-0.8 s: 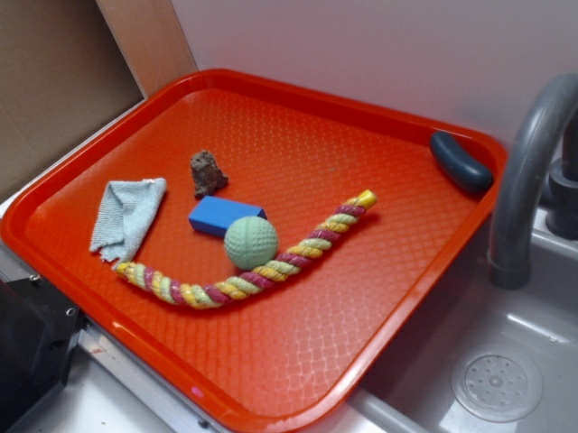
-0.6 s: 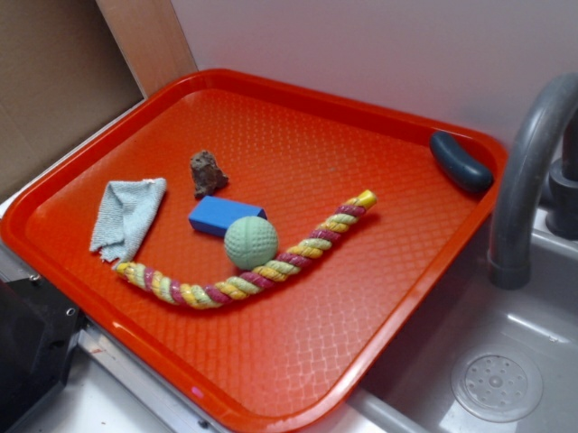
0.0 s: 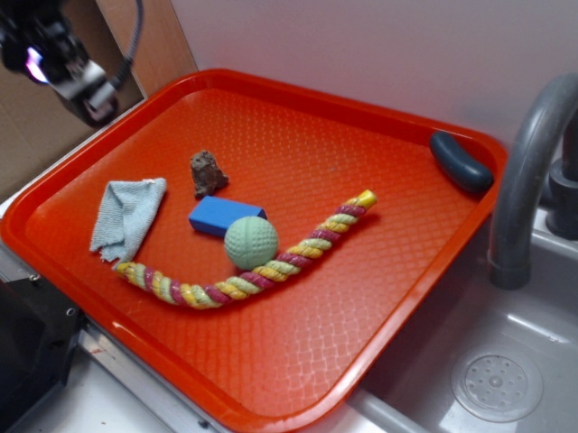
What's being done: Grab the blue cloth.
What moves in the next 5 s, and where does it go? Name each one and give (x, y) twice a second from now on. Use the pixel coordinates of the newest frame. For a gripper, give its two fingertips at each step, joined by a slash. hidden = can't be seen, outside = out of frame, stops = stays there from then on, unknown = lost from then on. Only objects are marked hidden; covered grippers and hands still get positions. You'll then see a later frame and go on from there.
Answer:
light blue cloth: (127, 217) (128, 220) (129, 220) (129, 218) (128, 216) (128, 216) (128, 216) (130, 218) (132, 221) (114, 186) (88, 91)
robot's right gripper: (52, 72)/(99, 102) (104, 182)/(140, 208) (123, 199)/(154, 219) (118, 179)/(141, 192) (87, 69)/(98, 71) (98, 128)/(114, 142) (100, 169)/(141, 195) (100, 156)/(133, 172) (142, 204)/(168, 223) (149, 205)/(164, 216) (98, 64)/(113, 66)

